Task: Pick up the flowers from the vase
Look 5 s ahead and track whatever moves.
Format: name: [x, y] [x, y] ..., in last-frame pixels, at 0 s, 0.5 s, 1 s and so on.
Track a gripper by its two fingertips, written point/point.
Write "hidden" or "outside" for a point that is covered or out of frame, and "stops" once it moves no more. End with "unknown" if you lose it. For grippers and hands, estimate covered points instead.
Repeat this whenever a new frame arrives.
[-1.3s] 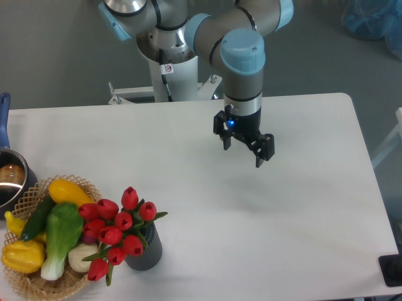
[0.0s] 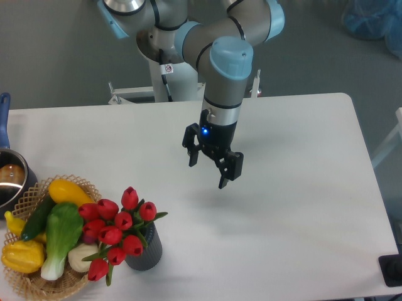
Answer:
gripper: [219, 187]/[192, 166] [230, 179]/[201, 160] [223, 167]/[193, 149] [207, 173]/[173, 154] [167, 198]/[135, 173] [168, 219]/[136, 190] [173, 225]/[142, 196] [174, 225]/[143, 195] [155, 229]/[126, 198] [139, 226]/[124, 208] [133, 220]/[129, 216]

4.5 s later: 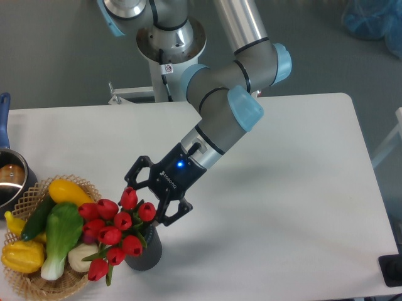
red tulip bouquet: [119, 233] [119, 237] [118, 234] [119, 222] [119, 204] [119, 193] [127, 179] [158, 162] [207, 168] [243, 194] [267, 204]
gripper: [139, 226]/[124, 208] [133, 220]/[129, 216] [132, 217]/[128, 213] [133, 205]/[129, 200] [133, 190]/[129, 185] [129, 180]/[124, 175] [136, 172]/[131, 166] [155, 153]/[150, 147] [211, 155]/[205, 151] [243, 184]/[239, 182] [267, 189]/[261, 187]

